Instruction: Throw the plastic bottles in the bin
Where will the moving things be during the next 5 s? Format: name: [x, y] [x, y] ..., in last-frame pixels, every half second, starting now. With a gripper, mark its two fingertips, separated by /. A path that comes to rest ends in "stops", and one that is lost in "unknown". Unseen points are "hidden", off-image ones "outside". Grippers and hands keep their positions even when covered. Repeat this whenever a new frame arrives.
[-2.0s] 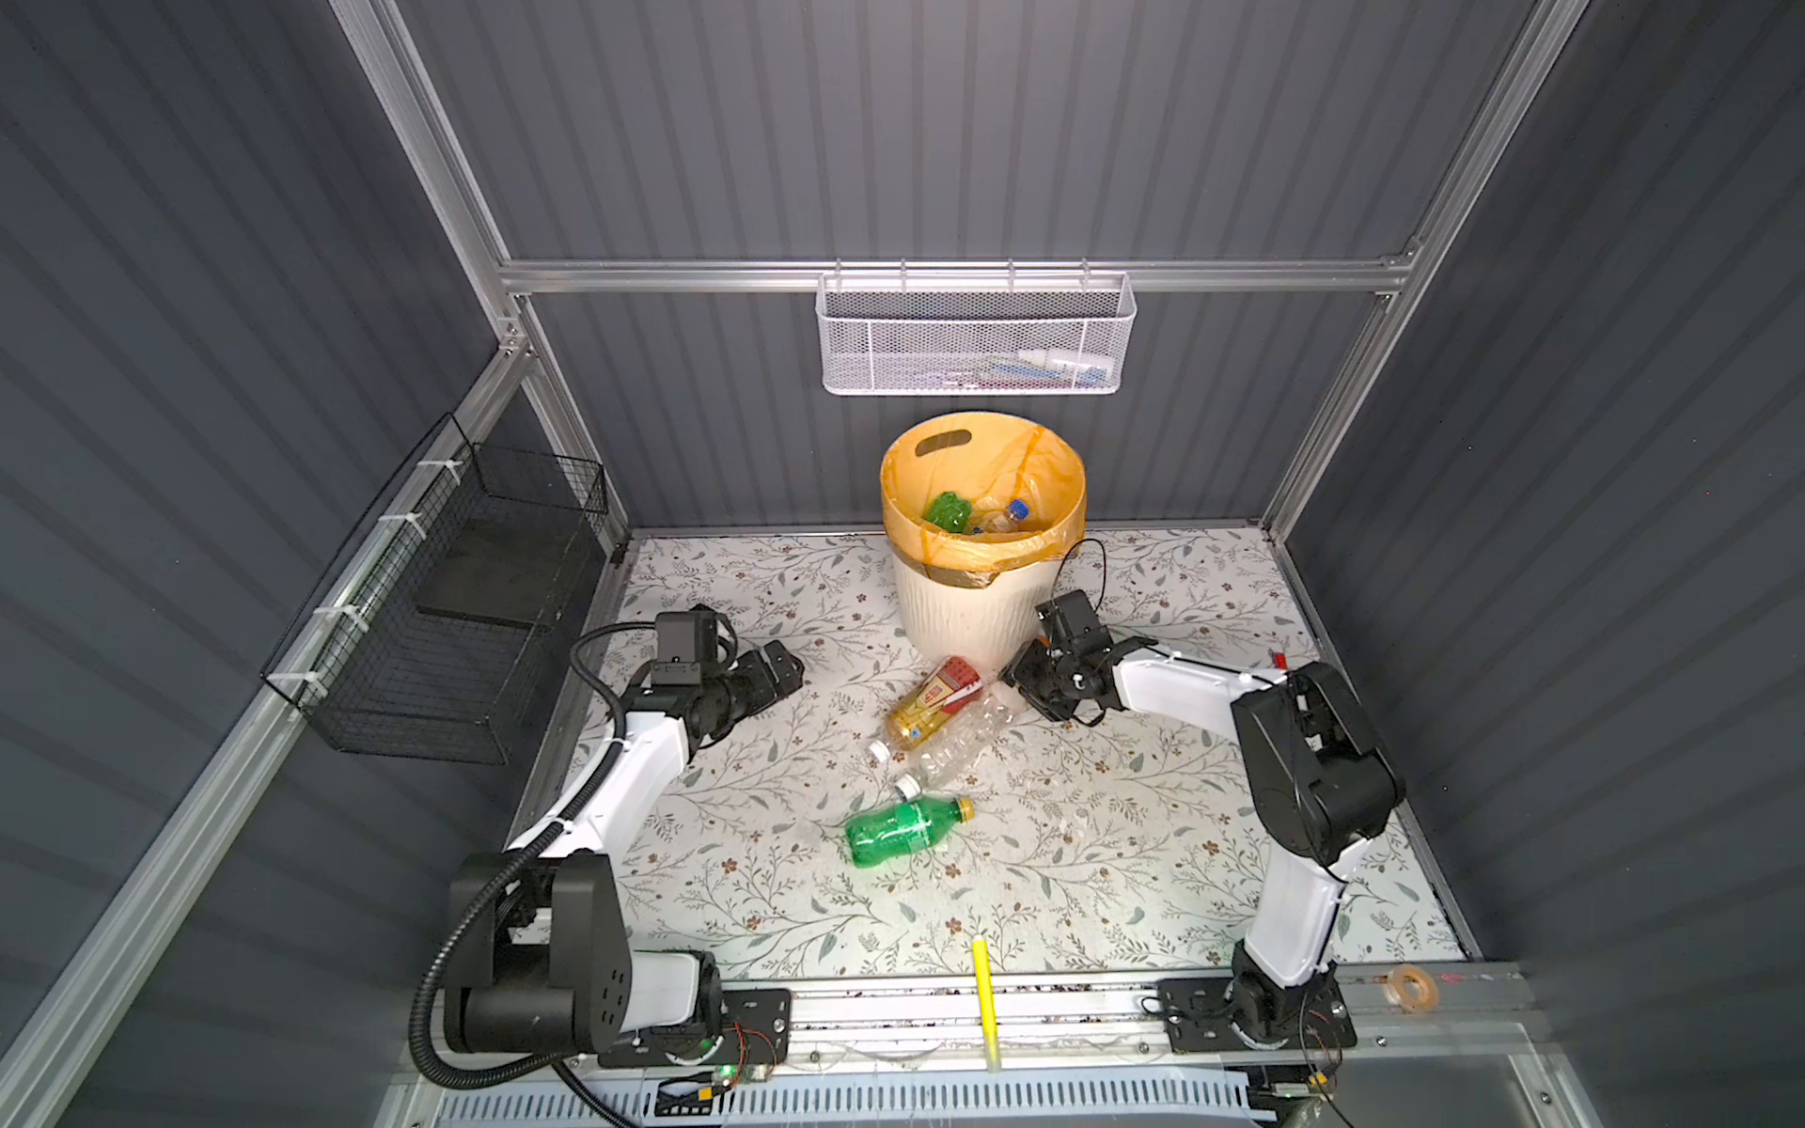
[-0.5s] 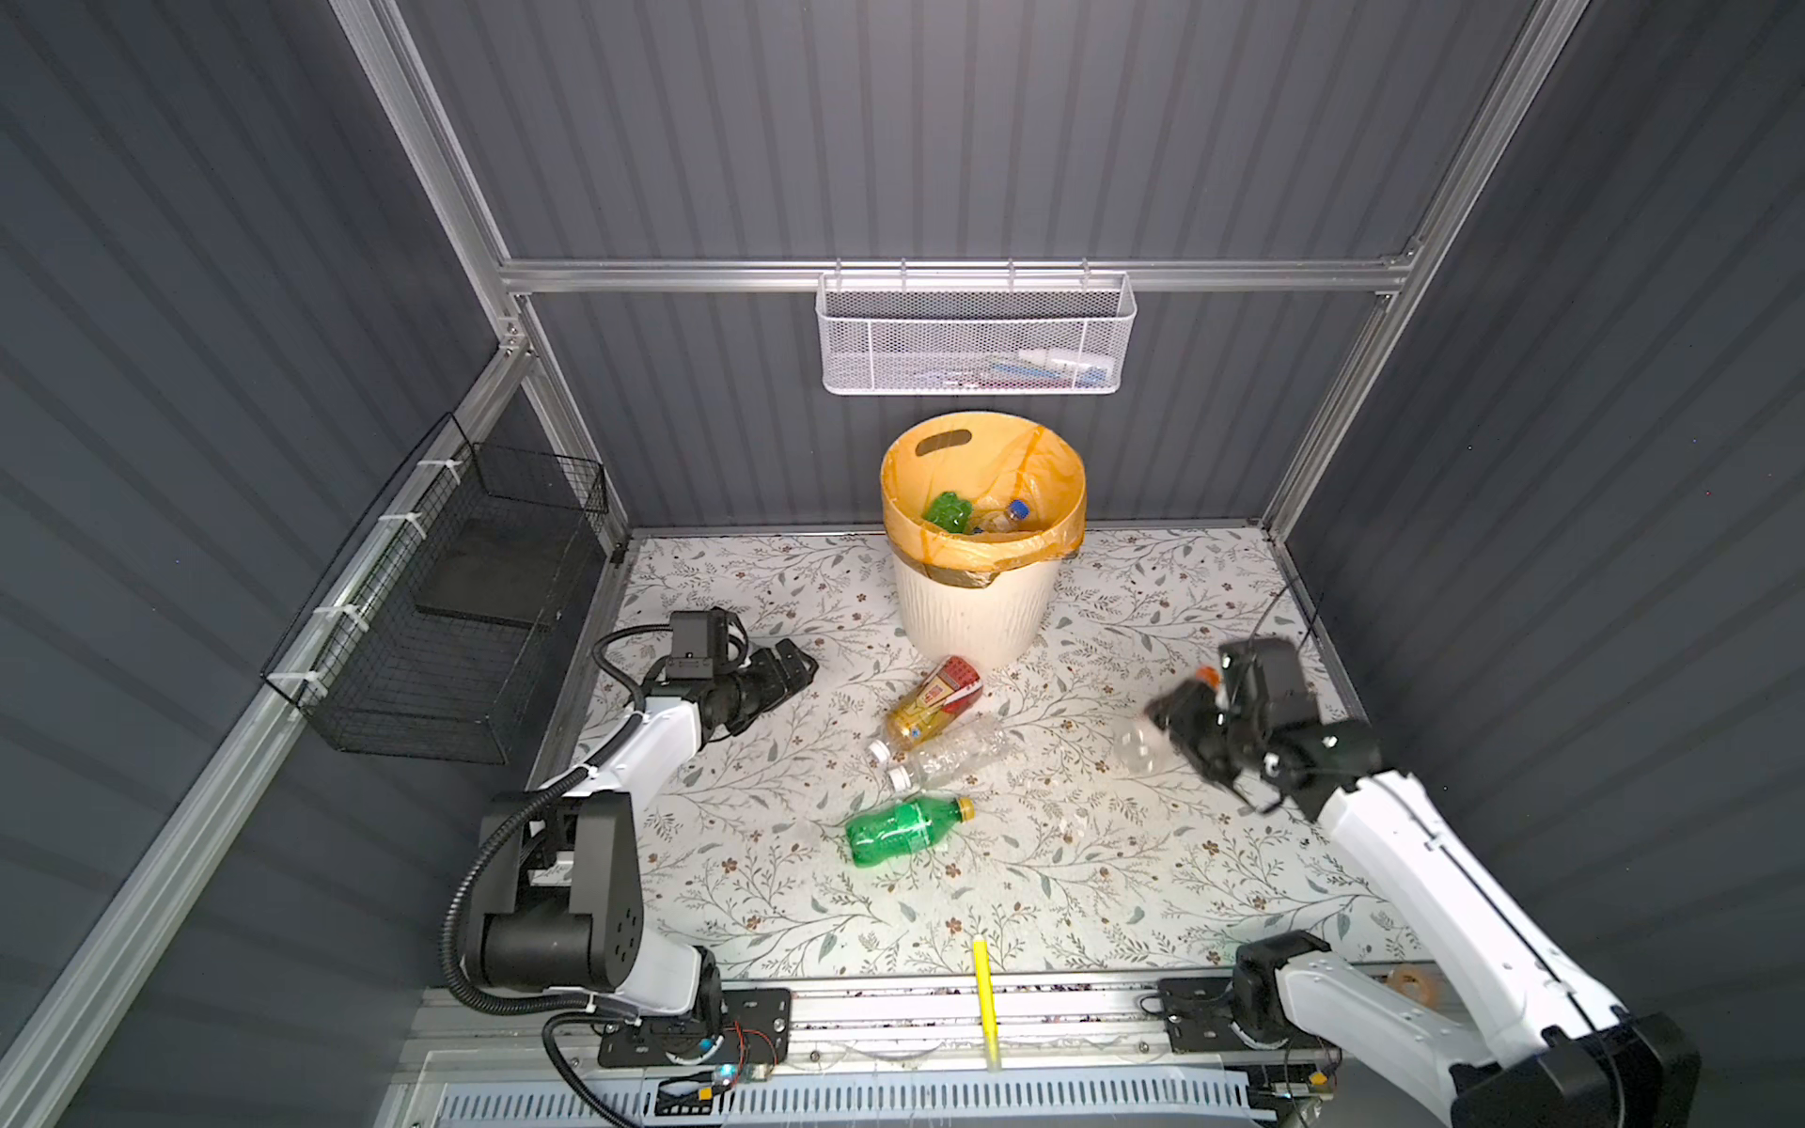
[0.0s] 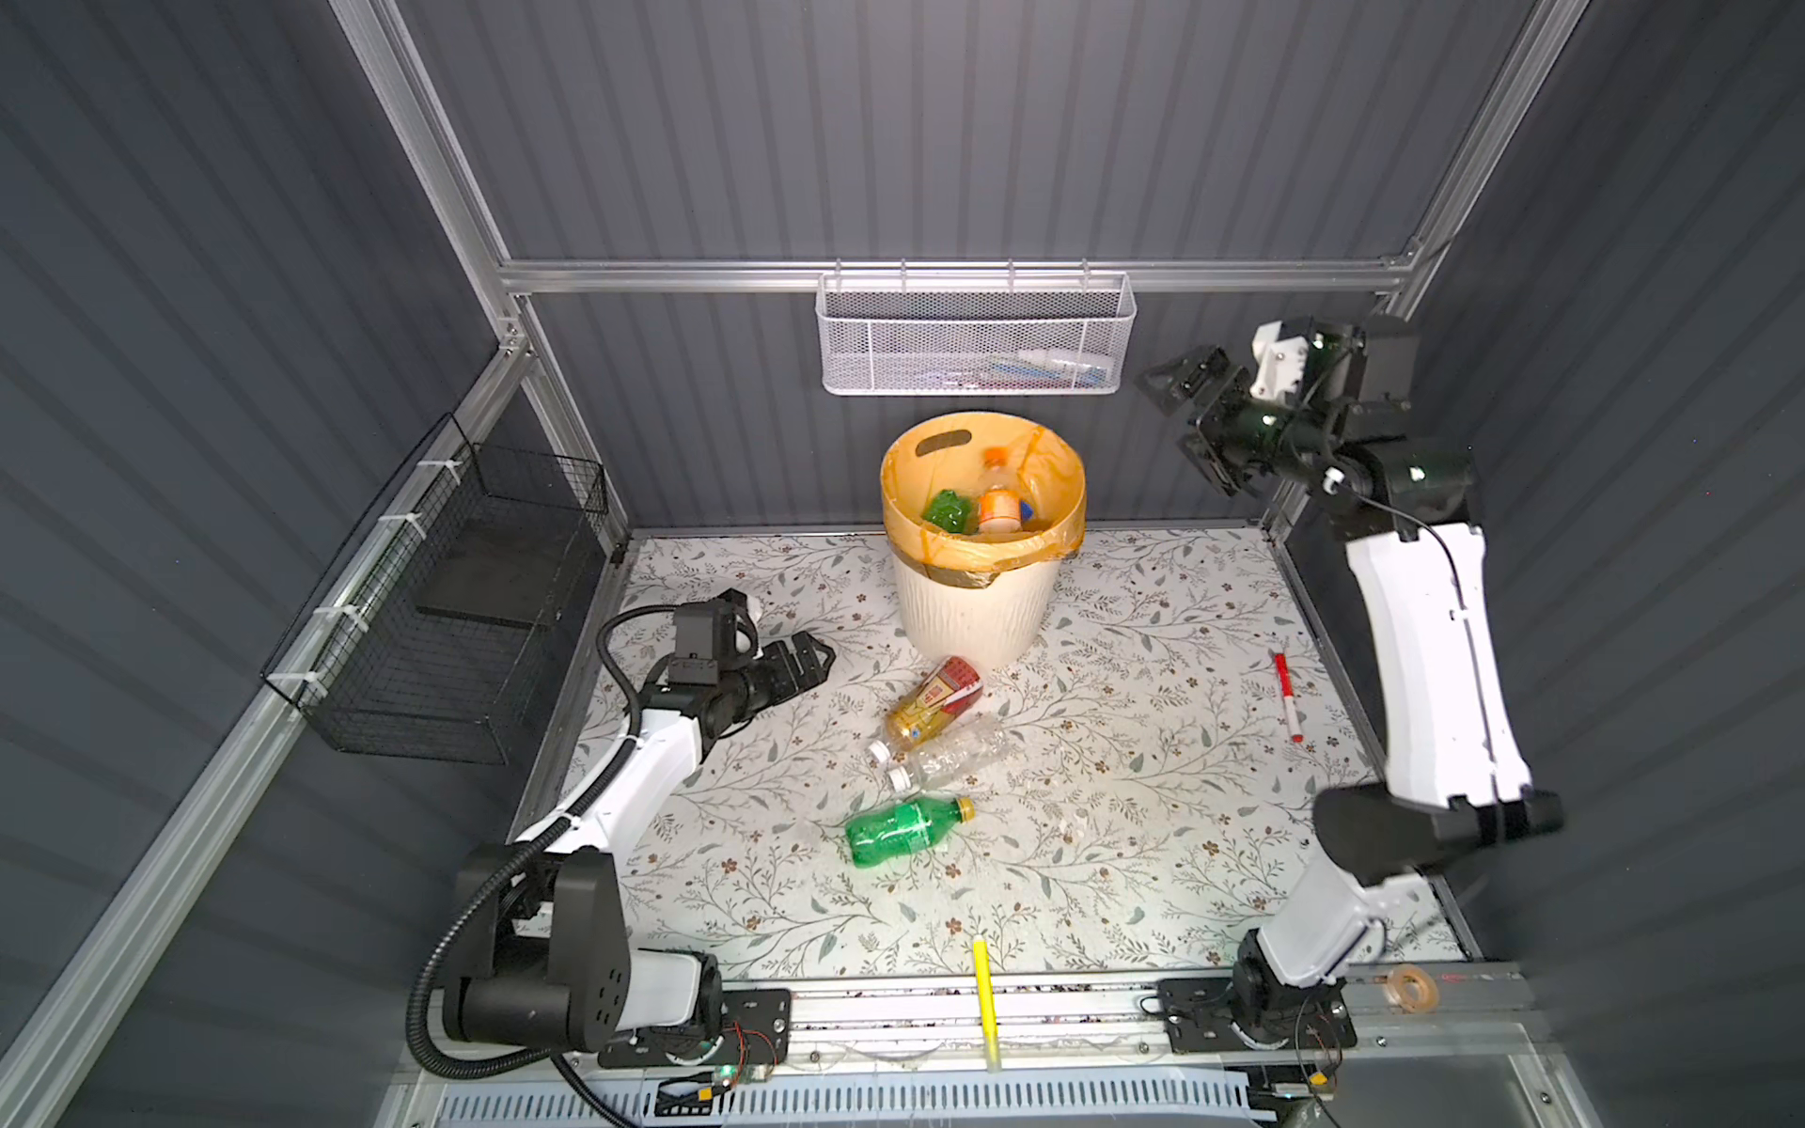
amber bottle with red label: [928, 705] [928, 705] [928, 705] [926, 703] [908, 700] [857, 711] [800, 733] [858, 640] [1038, 361] [977, 484] [953, 508]
robot's left gripper: [778, 676]/[828, 652] [834, 667]/[893, 673] [891, 683]/[945, 708] [902, 688]/[950, 710] [901, 686]/[933, 701] [820, 693]/[855, 700] [775, 722]/[826, 717] [781, 686]/[820, 680] [815, 310]/[897, 310] [749, 459]/[820, 445] [729, 649]/[790, 625]
robot's right gripper: [1128, 386]/[1168, 441] [1169, 611]/[1210, 663] [1160, 669]/[1202, 720] [1159, 668]/[1203, 717] [1159, 678]/[1202, 728] [1152, 680]/[1192, 730] [1146, 680]/[1185, 730] [1145, 686]/[1184, 736] [1142, 689]/[1179, 739] [1140, 689]/[1178, 739] [1074, 719]/[1124, 763]

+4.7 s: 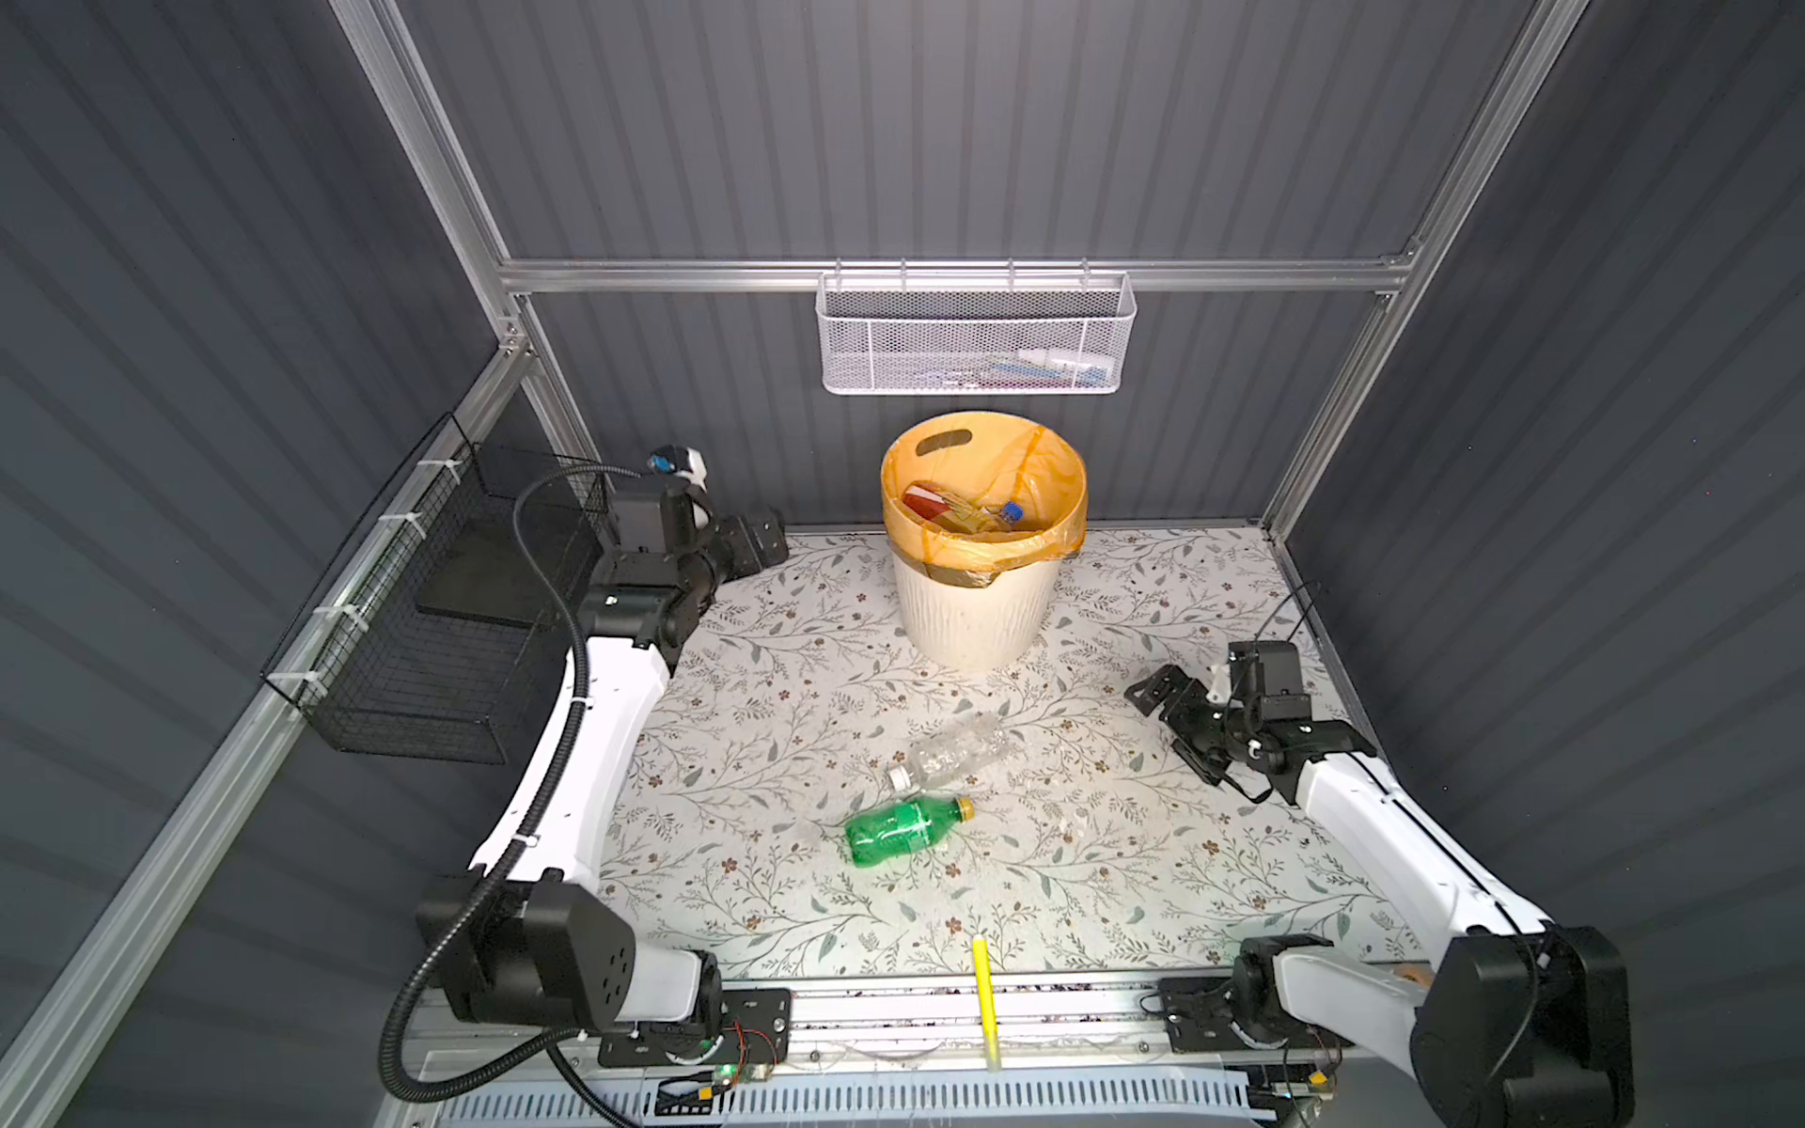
clear bottle with white cap: [951, 753] [951, 753] [951, 753] [951, 754] [967, 751] [1037, 758] [1121, 782] [1063, 470] [1024, 496] stops
robot's left gripper: [712, 537]/[780, 518] [736, 656]/[795, 632] [734, 671]/[793, 647] [727, 674]/[786, 650] [729, 672]/[787, 649] [739, 677]/[795, 654] [790, 688]/[849, 678] [805, 689]/[867, 690] [808, 694]/[871, 710] [863, 729]/[911, 781] [880, 767]/[913, 831]
robot's right gripper: [1130, 692]/[1173, 738] [1023, 712]/[1072, 758] [949, 708]/[997, 756] [939, 722]/[981, 768] [944, 726]/[968, 756] [1043, 699]/[1063, 736] [1137, 780]/[1159, 818] [1091, 387]/[1118, 451] [1160, 502]/[1191, 561] [1158, 686]/[1197, 741] [1148, 679]/[1187, 730]

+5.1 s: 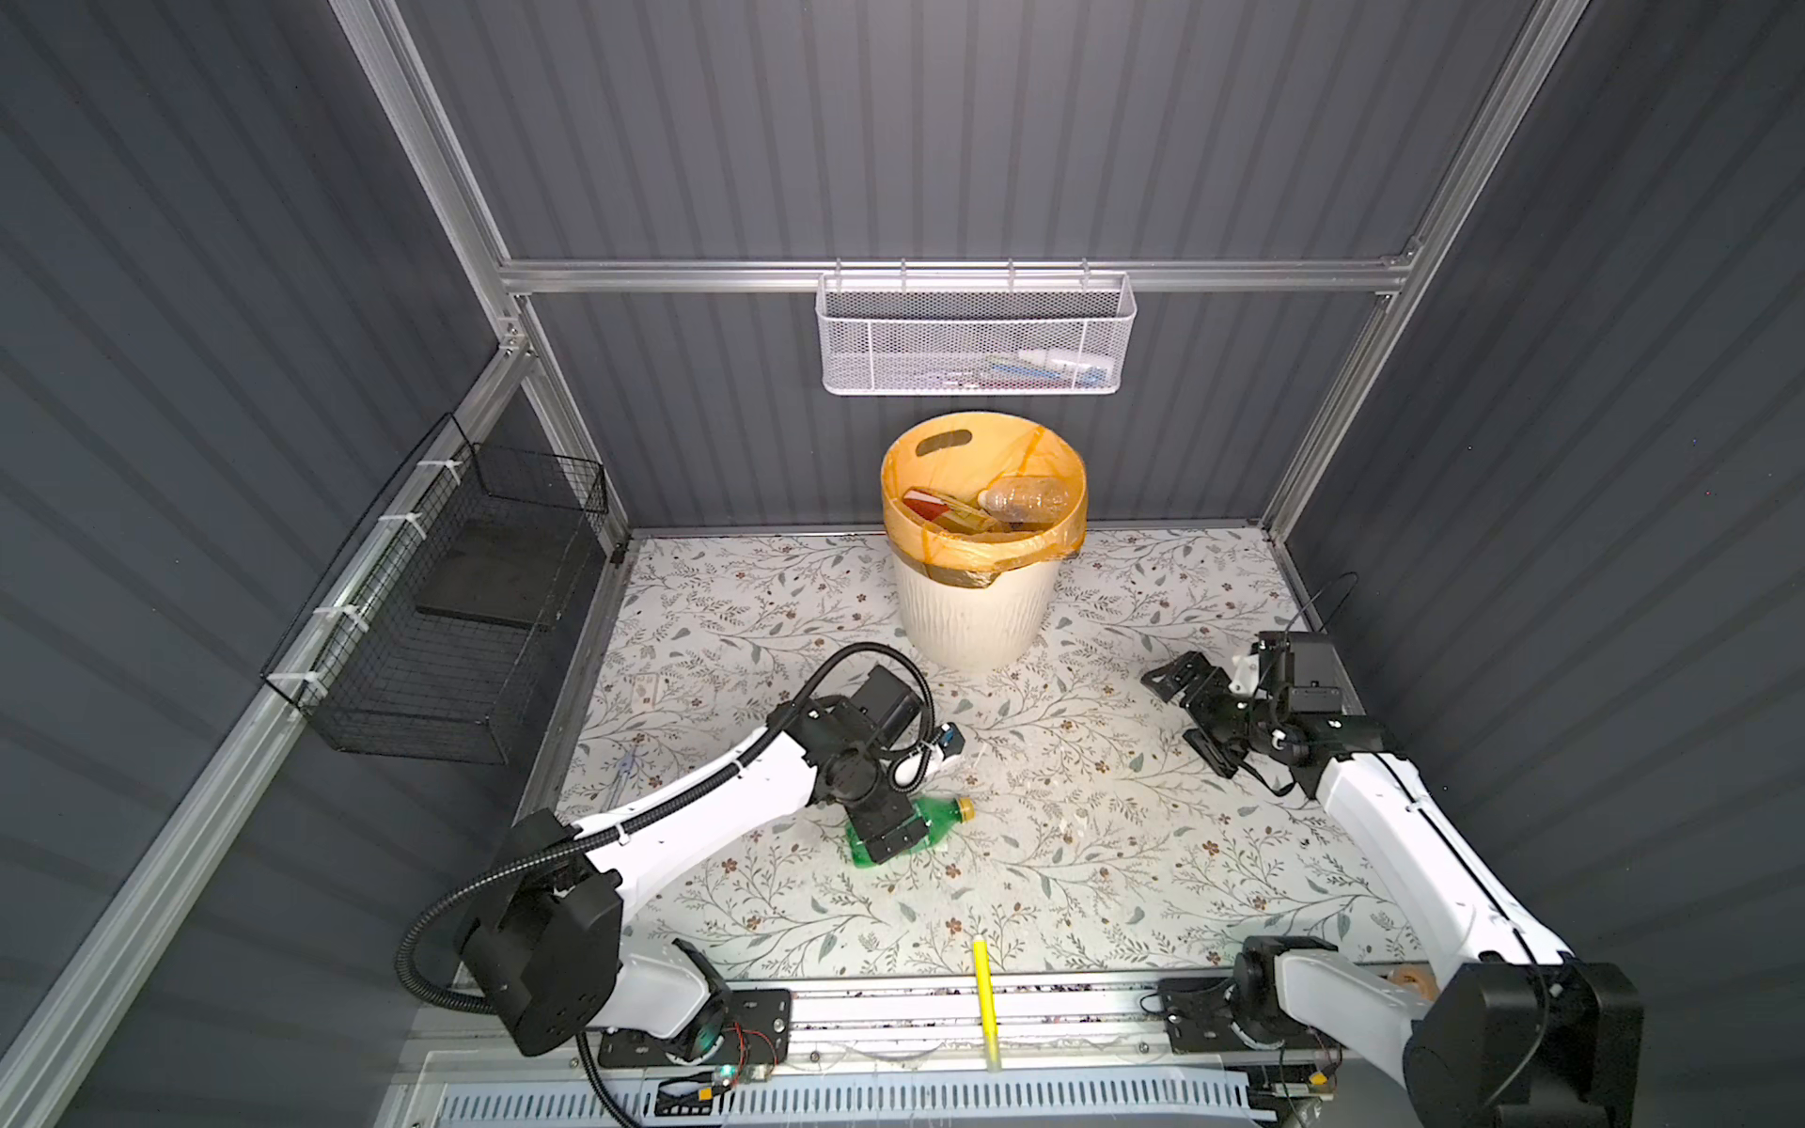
green bottle with yellow cap: [905, 826] [903, 826] [918, 809] [1114, 640] [1267, 563] [1266, 559] [1254, 558] [1255, 560] [1259, 563] [1254, 590] [1191, 695]
robot's left gripper: [879, 771]/[911, 836] [883, 800]/[907, 852] [890, 801]/[907, 835] [744, 290]/[856, 297] [766, 507]/[847, 510] [750, 644]/[820, 636] [759, 645]/[824, 634] [754, 642]/[819, 630] [748, 649]/[811, 635] [752, 662]/[813, 648] [754, 671]/[815, 658]
robot's right gripper: [1147, 678]/[1185, 729] [1139, 687]/[1177, 737] [1138, 691]/[1175, 741] [1144, 685]/[1181, 735] [1221, 648]/[1264, 703] [1295, 558]/[1345, 607] [1278, 527]/[1317, 572] [1234, 533]/[1267, 573] [1236, 550]/[1256, 578] [1237, 566]/[1258, 591] [1136, 691]/[1163, 713]

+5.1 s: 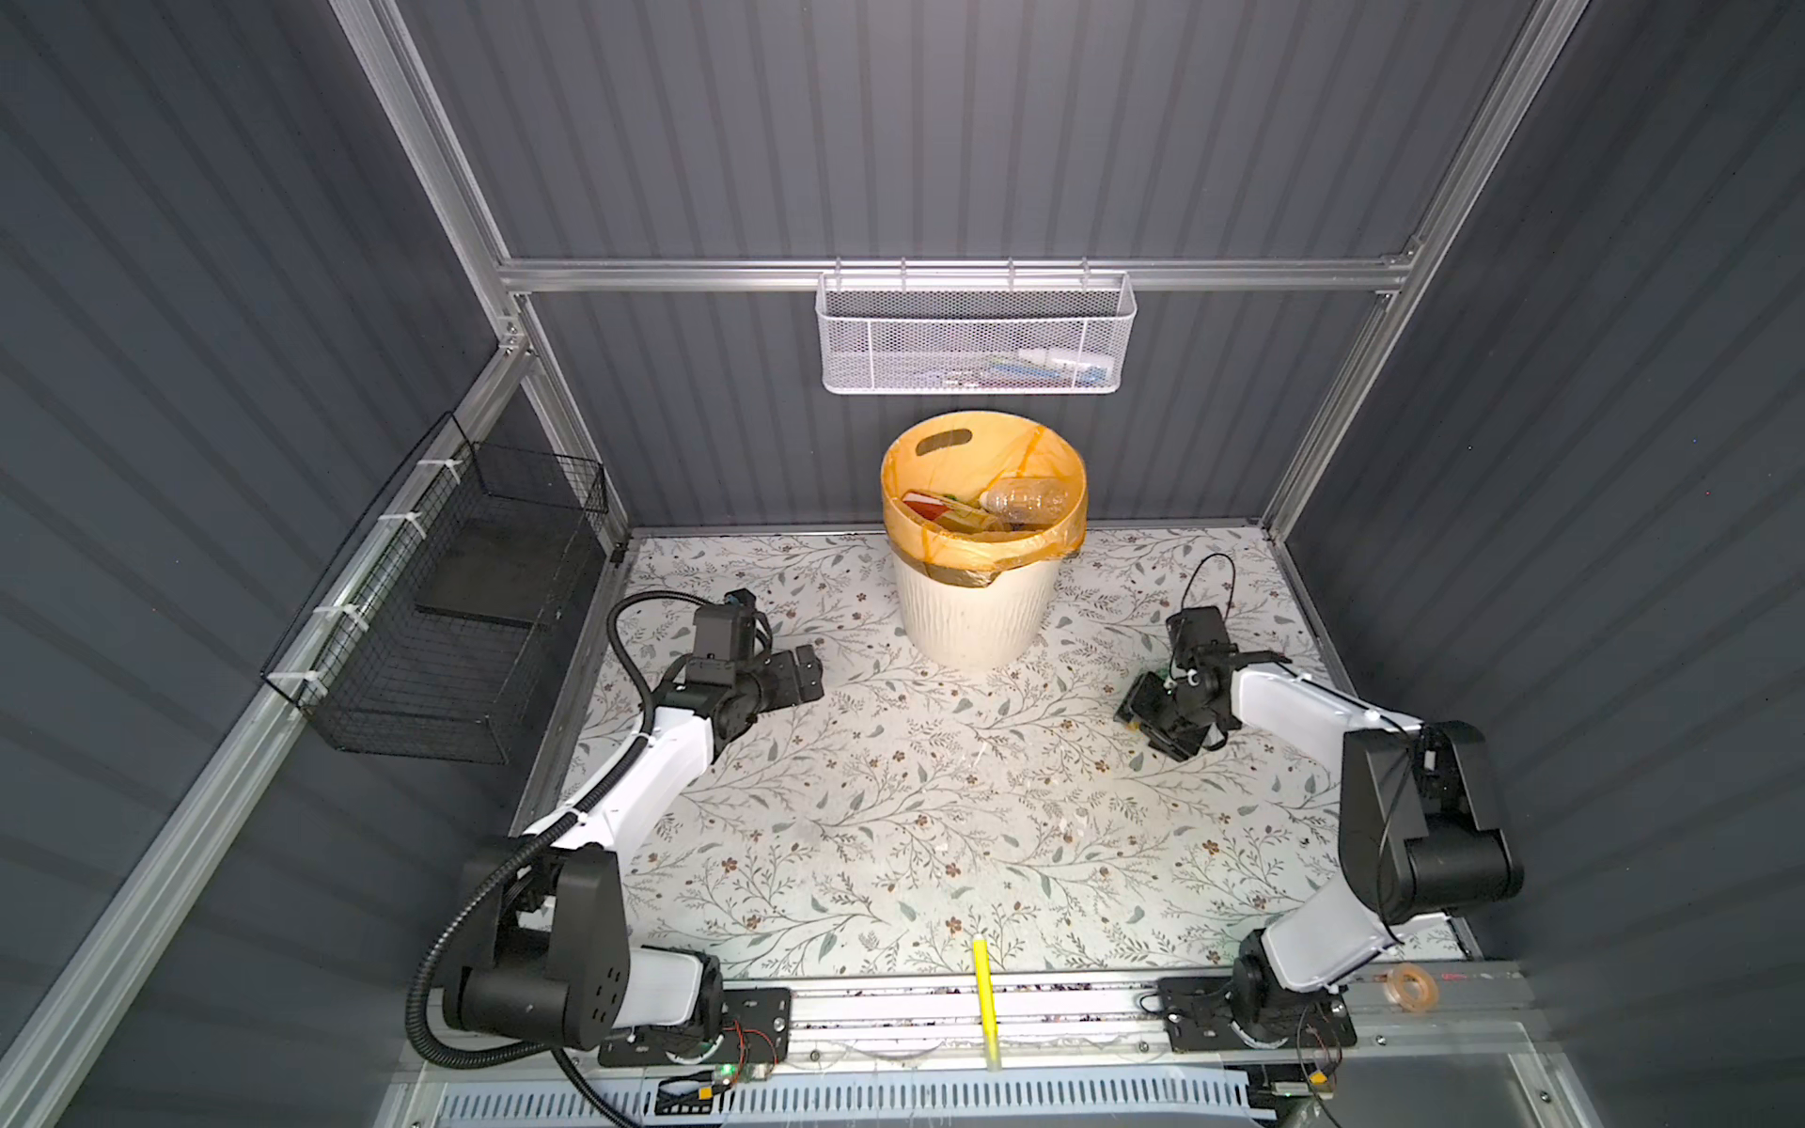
green bottle with yellow cap: [1179, 716] [1207, 736] [1201, 739] [1207, 739] [1212, 732] [1204, 734] [1190, 736] [1190, 697] [956, 434] [919, 477] [919, 477]
robot's left gripper: [755, 676]/[816, 663] [756, 673]/[816, 662] [766, 665]/[825, 656] [774, 657]/[833, 652] [775, 657]/[833, 652] [775, 659]/[833, 654] [777, 674]/[834, 667] [779, 680]/[834, 670] [773, 666]/[833, 656] [745, 653]/[809, 639] [686, 676]/[754, 660]
robot's right gripper: [1120, 714]/[1152, 738] [1127, 698]/[1178, 740] [1177, 687]/[1243, 714] [1163, 727]/[1226, 715] [1175, 734]/[1231, 716] [1182, 726]/[1218, 719] [1173, 724]/[1207, 739] [1176, 672]/[1202, 699] [1146, 357]/[1175, 408] [1205, 566]/[1252, 611] [1229, 686]/[1293, 721]

